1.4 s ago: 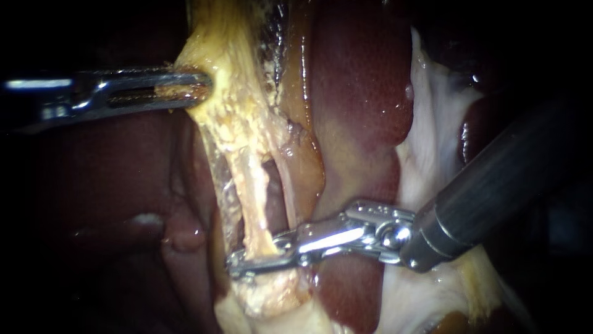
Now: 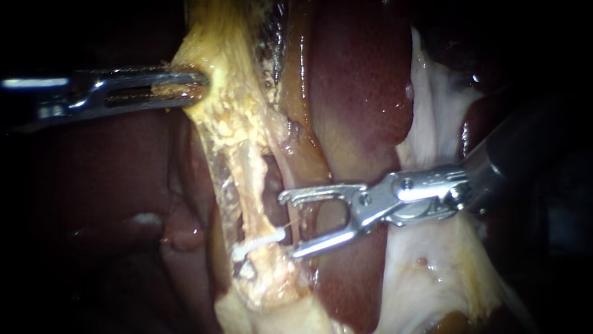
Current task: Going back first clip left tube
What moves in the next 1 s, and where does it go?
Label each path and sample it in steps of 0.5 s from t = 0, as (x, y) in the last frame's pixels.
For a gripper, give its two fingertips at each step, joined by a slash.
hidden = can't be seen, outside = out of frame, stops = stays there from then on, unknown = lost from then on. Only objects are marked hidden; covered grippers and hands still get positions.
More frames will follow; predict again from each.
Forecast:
yellow gallbladder tissue with tubes: (243, 121) (244, 121) (257, 123)
left gripper: (209, 79)/(204, 91) (210, 80)/(205, 92) (235, 85)/(229, 97)
right gripper: (281, 198)/(291, 255) (327, 168)/(337, 231) (345, 157)/(355, 222)

